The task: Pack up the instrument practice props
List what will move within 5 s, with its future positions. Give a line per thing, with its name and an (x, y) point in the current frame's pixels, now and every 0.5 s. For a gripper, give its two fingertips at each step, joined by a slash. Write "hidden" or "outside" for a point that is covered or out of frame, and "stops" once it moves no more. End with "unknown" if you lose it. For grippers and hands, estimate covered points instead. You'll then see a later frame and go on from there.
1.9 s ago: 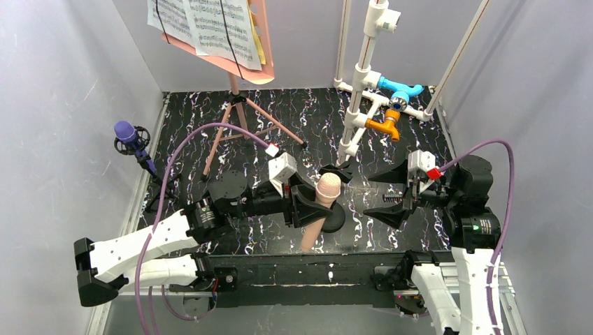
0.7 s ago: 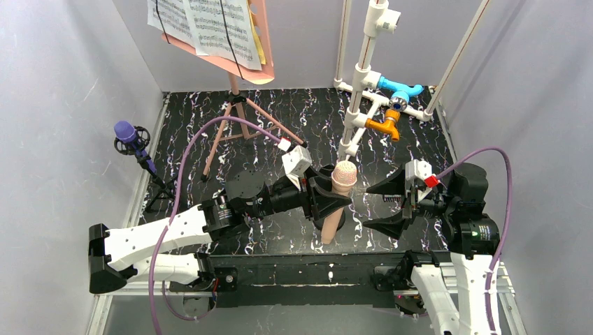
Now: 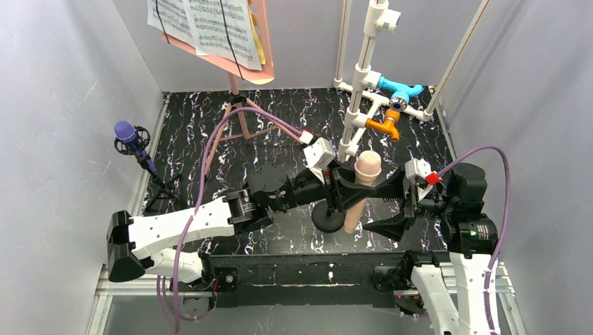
pink toy microphone: (361, 190) (376, 191) (383, 191) (384, 187) (386, 185) (397, 183) (406, 180) (395, 163) (390, 151) (378, 142) (374, 141)
robot's left gripper: (371, 177)/(375, 187) (390, 182)/(395, 191) (387, 175)/(395, 189) (351, 164)/(368, 196) (308, 172)/(325, 203) (288, 177)/(307, 205) (280, 178)/(300, 204) (281, 179)/(302, 204) (279, 180)/(300, 204) (276, 184)/(297, 206) (273, 185)/(294, 207)
robot's right gripper: (364, 224)/(364, 194) (365, 218)/(364, 194) (365, 209)/(364, 198) (365, 204)/(365, 194) (368, 195)/(372, 190) (381, 187)/(389, 187) (387, 182)/(395, 188) (382, 163)/(390, 168) (379, 150)/(386, 154) (375, 141)/(388, 149) (375, 144)/(388, 152)

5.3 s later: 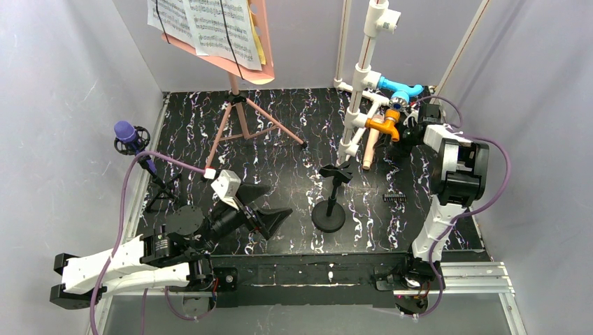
robot's left gripper: (272, 185)/(293, 207) (272, 186)/(292, 208) (270, 187)/(290, 209) (269, 189)/(288, 210) (269, 191)/(288, 212) (270, 192)/(289, 215) (280, 200)/(297, 226) (287, 202)/(303, 230) (308, 185)/(323, 209) (330, 185)/(339, 205) (339, 185)/(345, 196)
robot's right gripper: (375, 145)/(388, 154) (376, 149)/(389, 157) (380, 155)/(394, 163) (386, 157)/(400, 164) (390, 162)/(406, 164) (389, 168)/(407, 166) (380, 175)/(393, 166) (374, 189)/(384, 173) (372, 198)/(381, 178) stops

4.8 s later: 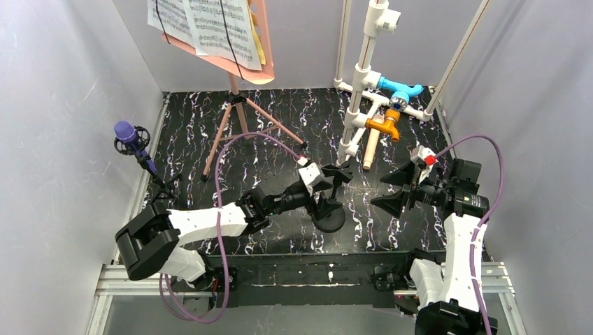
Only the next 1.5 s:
robot's left gripper: (334, 187)/(342, 203) (339, 184)/(344, 193) (339, 184)/(339, 185) (319, 184)/(320, 185)

